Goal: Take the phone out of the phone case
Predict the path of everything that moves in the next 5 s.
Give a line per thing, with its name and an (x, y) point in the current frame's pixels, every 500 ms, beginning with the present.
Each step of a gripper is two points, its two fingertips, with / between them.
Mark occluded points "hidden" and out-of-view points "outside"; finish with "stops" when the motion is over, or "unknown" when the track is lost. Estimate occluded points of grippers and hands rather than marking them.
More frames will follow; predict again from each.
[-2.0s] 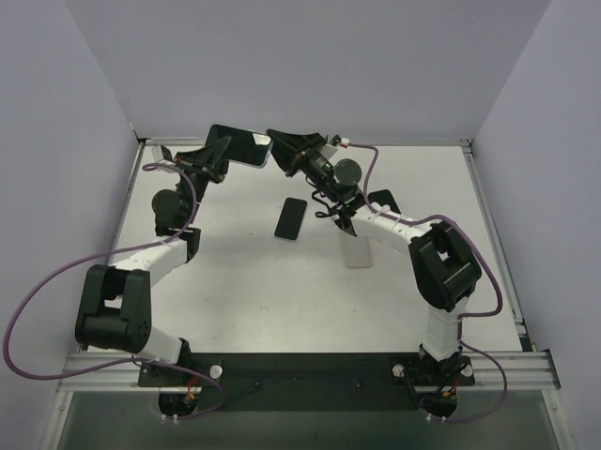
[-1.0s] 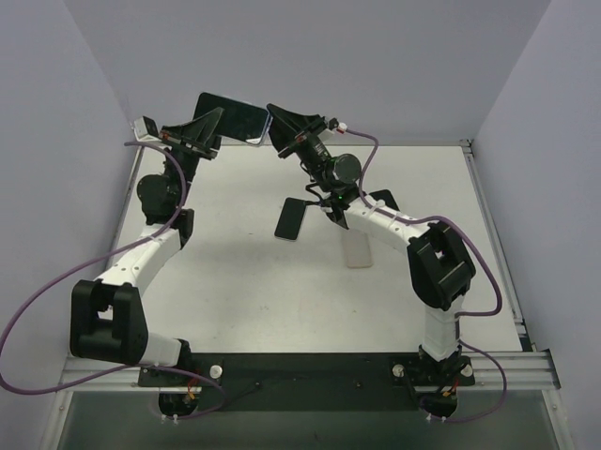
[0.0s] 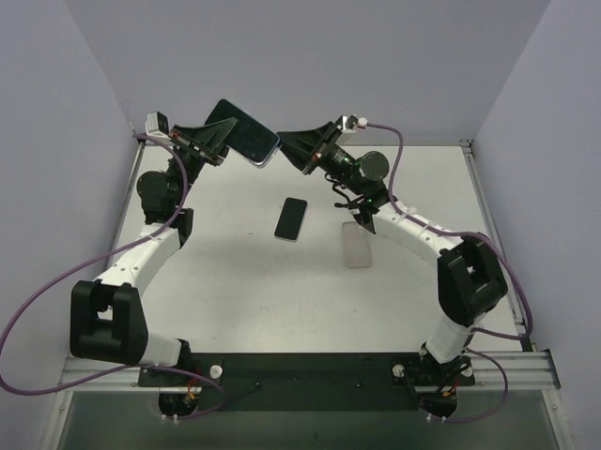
blue phone: (242, 133) (239, 136) (239, 139) (246, 146) (258, 165) (291, 193) (313, 235) (311, 254) (307, 256) stops
clear case with white ring: (242, 133) (239, 136) (239, 139) (246, 146) (258, 165) (291, 193) (314, 235) (312, 254) (308, 256) stops
robot's left gripper: (237, 119)/(236, 118) (234, 123)/(233, 122) (233, 124)/(232, 123) (248, 132)/(247, 131) (258, 146)/(257, 144) (278, 202)/(280, 188) (281, 230)/(293, 219) (282, 249)/(296, 238) (291, 266)/(300, 255) (300, 260)/(311, 253) (301, 257)/(311, 252)
robot's right gripper: (273, 138)/(271, 141) (268, 144)/(268, 147) (262, 147)/(262, 151) (261, 169)/(262, 172) (267, 182)/(268, 184) (296, 214)/(299, 214) (327, 251)/(331, 251) (320, 269)/(323, 268) (315, 271)/(319, 270) stops

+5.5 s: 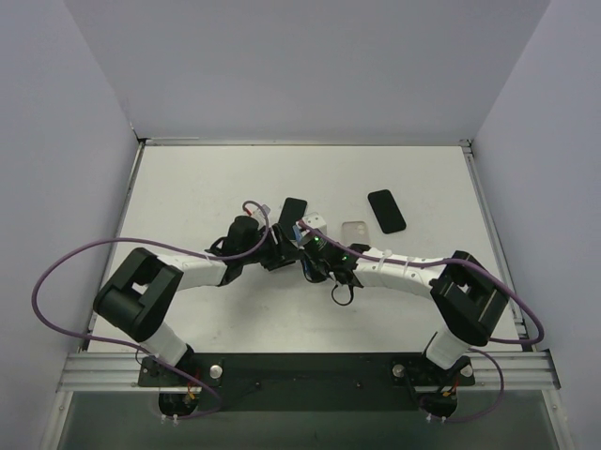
blue phone: (302, 253) (302, 252) (304, 252) (303, 251) (298, 254) (278, 241) (262, 234) (248, 228) (247, 220) stops
clear case with white ring: (304, 253) (304, 252) (305, 252) (304, 251) (311, 247) (323, 241) (320, 246) (313, 252) stops
robot's left gripper: (294, 260)/(304, 255) (296, 255)/(305, 252) (299, 255)/(306, 253) (302, 255)/(302, 255) (300, 255)/(301, 255) (274, 243)/(274, 243) (258, 235)/(258, 235) (244, 230)/(244, 230) (246, 225)/(246, 224) (235, 223)/(246, 216) (226, 222)/(246, 208)
robot's right gripper: (310, 270)/(314, 268) (311, 269)/(314, 268) (311, 269)/(314, 268) (309, 269)/(312, 268) (312, 268)/(315, 267) (333, 260)/(337, 259) (311, 264)/(327, 266) (356, 241)/(381, 247) (385, 213)/(415, 220) (377, 220)/(406, 227) (374, 224)/(405, 227)

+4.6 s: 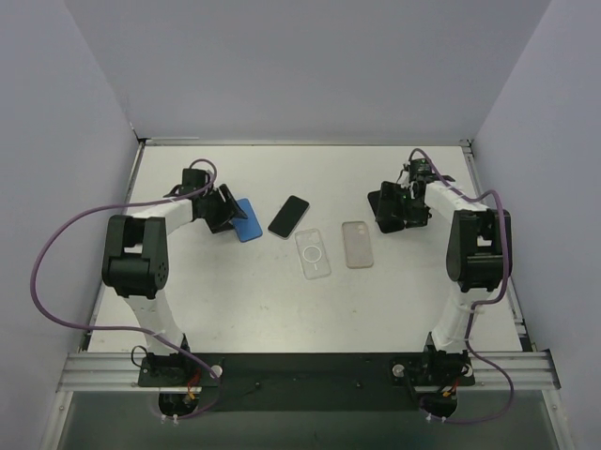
teal phone: (387, 211) (385, 211) (384, 212) (381, 222) (377, 235) (374, 244) (372, 247) (370, 250) (348, 217) (342, 206) (338, 203)
black phone case: (387, 211) (385, 211) (384, 212) (381, 222) (377, 235) (374, 244) (372, 247) (370, 250) (348, 217) (342, 206) (338, 203)
robot's left gripper: (232, 227)/(247, 217) (225, 215)/(245, 201) (222, 207)/(243, 193) (257, 218)/(274, 207) (313, 242)/(330, 230) (352, 251)/(370, 239) (369, 255)/(379, 247) (373, 250)/(375, 249) (340, 208)/(341, 207) (340, 202)/(341, 201) (337, 202)/(337, 200)
robot's right gripper: (377, 220)/(406, 227) (373, 226)/(403, 226) (377, 224)/(399, 226) (374, 226)/(394, 236) (369, 242)/(386, 256) (371, 250)/(387, 264) (373, 255)/(389, 269) (373, 247)/(389, 260) (369, 225)/(378, 238) (351, 220)/(354, 227) (348, 217)/(348, 219)

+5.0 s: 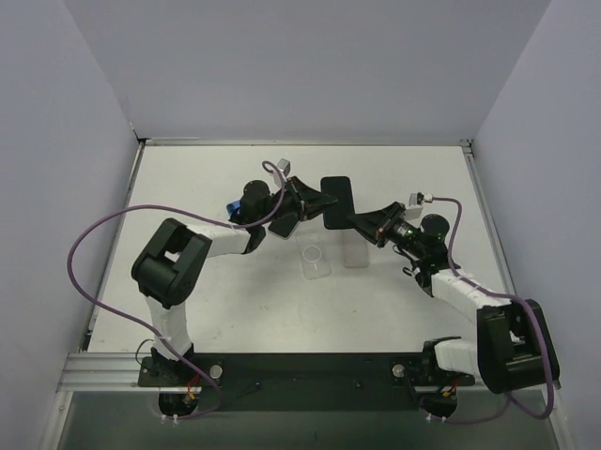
teal phone: (338, 202) (326, 202) (315, 166) (312, 141) (310, 116) (309, 104) (306, 107) (303, 113) (306, 118) (307, 122) (307, 126)
black phone case: (338, 202) (326, 202) (315, 166) (312, 141) (310, 116) (309, 104) (306, 107) (303, 113) (306, 118) (307, 122) (307, 126)
robot's left gripper: (337, 202)/(337, 200) (325, 201)/(325, 199) (315, 165)/(314, 163) (312, 128)/(311, 126) (309, 104)/(307, 102) (309, 105)/(307, 103) (305, 107)/(303, 104) (301, 113)/(299, 110) (305, 117)/(303, 115) (305, 118)/(303, 115) (305, 124)/(303, 121)
robot's right gripper: (348, 217)/(348, 219) (339, 212)/(338, 215) (334, 171)/(332, 175) (338, 128)/(334, 132) (339, 100)/(334, 104) (339, 102)/(334, 106) (335, 102)/(330, 106) (332, 108)/(328, 113) (334, 118)/(331, 122) (329, 123)/(329, 126) (328, 135)/(328, 139)

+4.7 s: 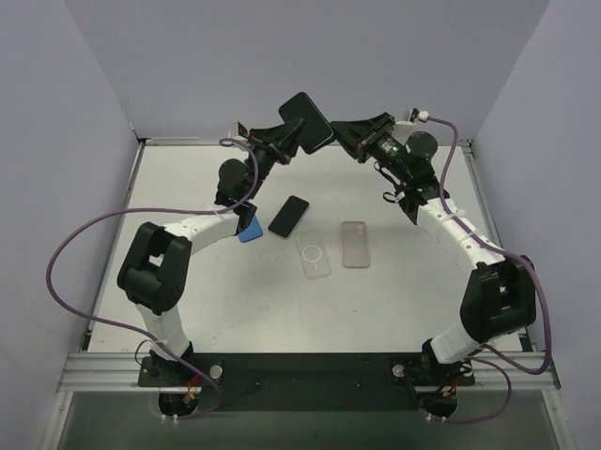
teal phone: (307, 123) (307, 128) (304, 128) (300, 126) (301, 133) (322, 158) (372, 195) (408, 231) (399, 242) (397, 244) (392, 242)
black phone case: (307, 123) (307, 128) (304, 128) (300, 126) (301, 133) (322, 158) (372, 195) (408, 231) (399, 242) (397, 244) (393, 242)
robot's left gripper: (304, 121)/(302, 118) (304, 125)/(303, 122) (302, 126)/(300, 122) (298, 123)/(296, 120) (295, 127)/(293, 123) (323, 164)/(318, 153) (339, 198)/(332, 177) (350, 203)/(354, 186) (356, 243)/(368, 228) (375, 250)/(388, 241) (367, 254)/(383, 249)
robot's right gripper: (329, 126)/(329, 130) (328, 137)/(328, 141) (325, 137)/(325, 143) (312, 141)/(312, 145) (306, 142)/(307, 144) (333, 169)/(334, 172) (389, 199)/(392, 201) (409, 242)/(413, 242) (400, 253)/(404, 253) (396, 259)/(400, 260) (389, 255)/(393, 256)

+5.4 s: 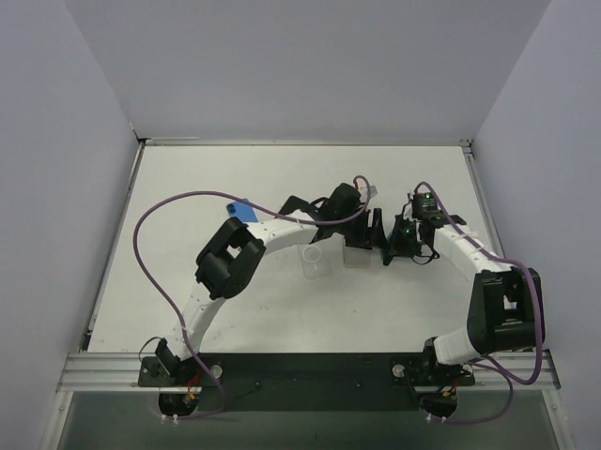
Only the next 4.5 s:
teal phone: (391, 241) (395, 244) (400, 247) (405, 249) (411, 245) (392, 233) (372, 221) (370, 219) (394, 224) (397, 221)
black phone case: (393, 241) (397, 244) (403, 247) (409, 249) (416, 246) (416, 247) (417, 248) (420, 250) (423, 253) (421, 265)
robot's left gripper: (372, 248)/(388, 249) (374, 249)/(386, 250) (386, 250)/(386, 250) (394, 255)/(394, 255) (395, 250)/(395, 250) (392, 254)/(392, 254) (351, 227)/(351, 227) (356, 226)/(356, 226) (383, 227)/(383, 227) (373, 230)/(394, 227)
robot's right gripper: (386, 253)/(389, 254) (386, 253)/(390, 254) (389, 253)/(392, 254) (401, 261)/(404, 262) (405, 256)/(408, 258) (403, 261)/(407, 263) (414, 265)/(417, 267) (421, 264)/(425, 267) (423, 265)/(426, 267) (419, 277)/(422, 279)

